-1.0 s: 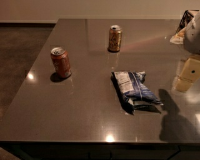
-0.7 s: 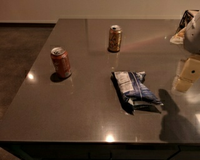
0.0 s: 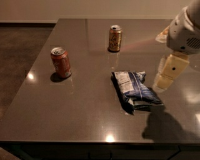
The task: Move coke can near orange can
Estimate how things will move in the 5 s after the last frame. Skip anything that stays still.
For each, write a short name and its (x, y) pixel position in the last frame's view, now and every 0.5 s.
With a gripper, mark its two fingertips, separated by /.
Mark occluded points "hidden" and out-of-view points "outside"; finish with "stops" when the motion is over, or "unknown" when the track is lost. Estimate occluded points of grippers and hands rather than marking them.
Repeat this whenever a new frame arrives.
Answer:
red coke can: (61, 63) (61, 63) (61, 63) (61, 63) (61, 63) (61, 63) (61, 63) (61, 63) (61, 63) (62, 61) (65, 57)
robot gripper: (157, 90)/(157, 39) (126, 88)/(133, 38) (96, 88)/(109, 39) (71, 87)/(86, 41) (52, 85)/(69, 42) (48, 80)/(64, 38) (44, 76)/(61, 36) (44, 74)/(59, 35) (46, 71)/(59, 36) (53, 64)/(60, 50) (57, 58)/(64, 45)

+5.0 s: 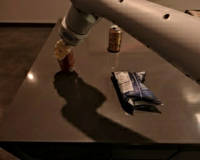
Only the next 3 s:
red coke can: (65, 57) (77, 49) (92, 42) (107, 43) (116, 44) (121, 45) (121, 47)
robot gripper: (57, 58)/(64, 45) (70, 48)/(76, 36) (86, 41)/(92, 30) (101, 42)/(108, 31) (111, 42)/(117, 31) (115, 43)/(122, 32) (116, 46)/(122, 35)

